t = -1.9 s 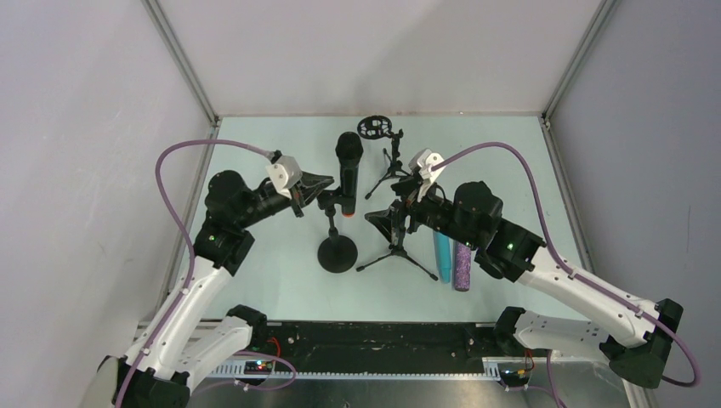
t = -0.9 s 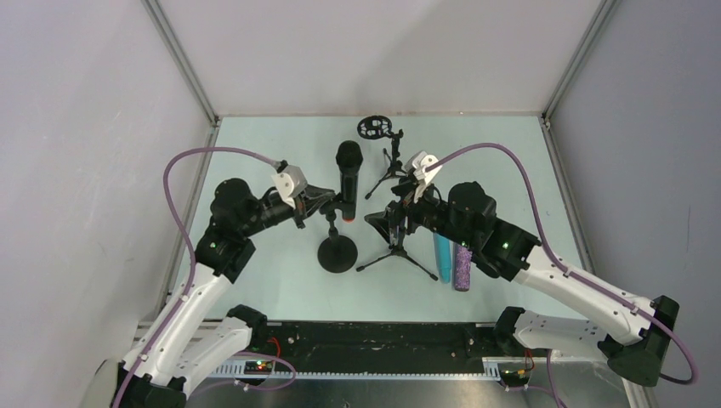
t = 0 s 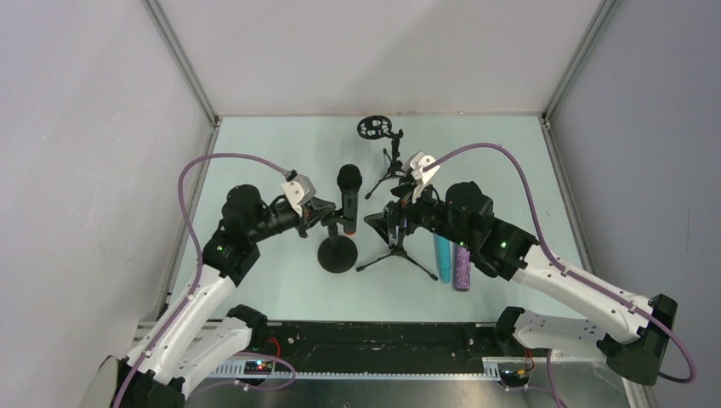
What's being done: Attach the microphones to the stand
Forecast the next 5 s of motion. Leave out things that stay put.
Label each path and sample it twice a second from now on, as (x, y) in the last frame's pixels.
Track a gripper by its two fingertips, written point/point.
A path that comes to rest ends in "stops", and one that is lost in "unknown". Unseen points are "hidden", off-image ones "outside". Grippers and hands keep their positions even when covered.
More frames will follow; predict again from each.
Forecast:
robot's left gripper: (336, 205)/(336, 205) (339, 209)/(339, 209) (334, 202)/(335, 203) (316, 187)/(327, 200) (310, 195)/(330, 219) (310, 202)/(332, 229) (306, 213)/(331, 233) (307, 219)/(332, 235) (315, 223)/(339, 240) (322, 220)/(343, 239) (333, 225)/(345, 240)

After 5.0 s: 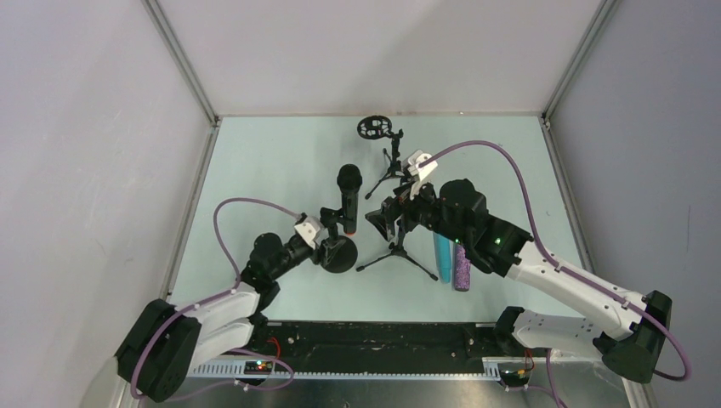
black microphone with orange end: (349, 197) (354, 201) (358, 203) (369, 183) (352, 150) (322, 132) (293, 121) (286, 124) (277, 128) (269, 132) (268, 132)
black round-base microphone stand: (337, 245) (338, 244) (339, 241) (340, 224) (332, 197) (314, 179) (297, 165) (297, 163) (295, 164) (290, 172) (284, 187)
robot's left gripper: (332, 223)/(345, 239) (340, 232)/(344, 237) (341, 229)/(345, 235) (346, 212)/(350, 218) (337, 182)/(342, 186) (315, 160)/(321, 164) (296, 152)/(302, 155) (293, 148)/(299, 150) (293, 154)/(299, 156) (282, 153)/(288, 155) (278, 174)/(284, 174)

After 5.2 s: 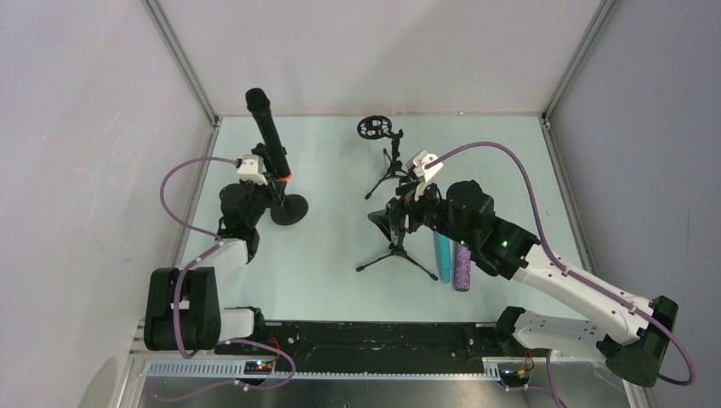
black microphone with orange end: (268, 132) (280, 124) (318, 139) (332, 147) (336, 153) (337, 156) (337, 156) (339, 156) (334, 154) (328, 149) (322, 151)
black round-base microphone stand: (283, 192) (286, 197) (292, 203) (296, 212) (298, 218) (298, 220) (298, 221) (301, 222) (301, 223) (301, 226) (310, 232)
robot's left gripper: (278, 179)/(284, 180) (288, 181)/(294, 182) (296, 185)/(303, 187) (303, 193)/(310, 197) (305, 198)/(312, 202) (305, 201)/(312, 205) (303, 201)/(310, 205) (306, 202)/(313, 206) (303, 202)/(311, 206) (301, 204)/(308, 208) (294, 198)/(323, 214)
robot's right gripper: (369, 214)/(395, 190) (365, 215)/(390, 189) (357, 212)/(381, 183) (340, 201)/(364, 179) (314, 194)/(334, 182) (306, 184)/(328, 183) (304, 194)/(324, 193) (299, 196)/(317, 196) (302, 195)/(311, 196) (301, 196)/(307, 196) (311, 208)/(317, 205)

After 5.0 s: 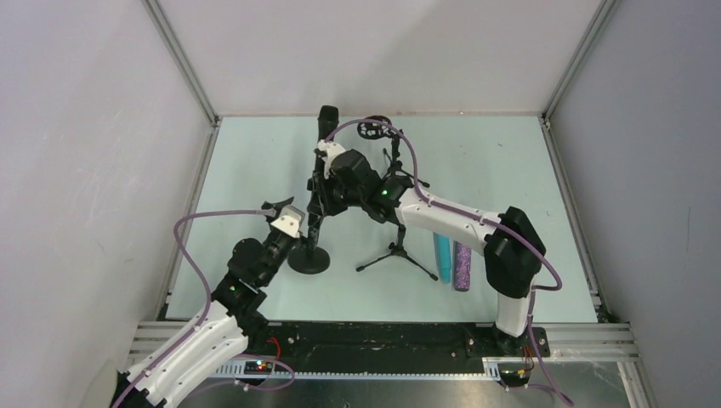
black microphone with orange end: (323, 152) (311, 139) (296, 127) (270, 119) (264, 116) (268, 89) (273, 86) stops
black round-base microphone stand: (311, 234) (306, 213) (292, 186) (277, 172) (280, 173) (280, 161) (281, 151) stops
robot's left gripper: (294, 197)/(323, 213) (273, 194)/(308, 205) (268, 203)/(302, 211) (262, 214)/(297, 221) (263, 216)/(297, 224) (263, 217)/(297, 225) (263, 217)/(297, 225) (260, 217)/(294, 221) (271, 206)/(305, 210) (281, 155)/(314, 158) (259, 130)/(290, 127)
robot's right gripper: (309, 208)/(315, 205) (309, 195)/(314, 190) (291, 172)/(295, 166) (272, 159)/(275, 153) (272, 162)/(274, 155) (267, 161)/(277, 142) (273, 169)/(284, 147) (275, 151)/(291, 124) (316, 124)/(341, 90) (378, 154)/(406, 126) (392, 199)/(418, 177)

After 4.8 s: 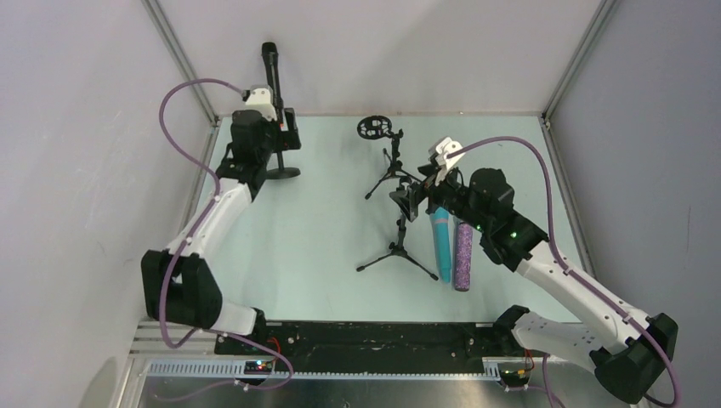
black microphone with orange end: (274, 86) (274, 86) (274, 86) (277, 88) (280, 90) (281, 90) (282, 88) (287, 90) (295, 96) (289, 104) (287, 106)
black round-base microphone stand: (281, 150) (281, 149) (281, 149) (282, 151) (285, 155) (288, 158) (291, 158) (294, 161) (295, 166) stops
robot's left gripper: (263, 130)/(295, 129) (259, 137)/(287, 133) (271, 132)/(290, 129) (281, 132)/(287, 131) (285, 139)/(291, 139) (287, 134)/(292, 134) (288, 135)/(293, 137) (290, 136)/(297, 138) (290, 132)/(298, 134) (286, 137)/(304, 143) (266, 143)/(296, 150)
robot's right gripper: (391, 192)/(417, 168) (393, 204)/(419, 183) (396, 204)/(423, 184) stops

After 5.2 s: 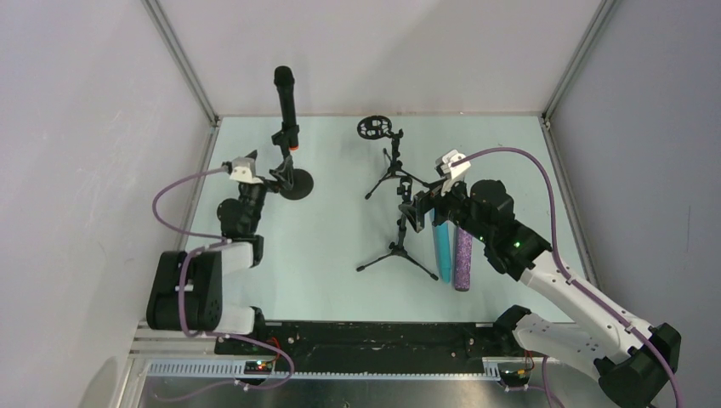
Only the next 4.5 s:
robot's left gripper: (258, 150)/(289, 154) (244, 182)/(268, 176) (277, 211)/(299, 200) (316, 222)/(344, 217) (335, 201)/(365, 199) (366, 178)/(399, 184) (397, 194)/(433, 204) (404, 202)/(432, 212) (405, 206)/(416, 213) (386, 204)/(391, 208)
robot's right gripper: (401, 204)/(428, 185) (400, 205)/(427, 187) (403, 208)/(429, 195) (420, 201)/(441, 198) (441, 197)/(461, 197) (442, 198)/(461, 201) (446, 198)/(466, 204) stops

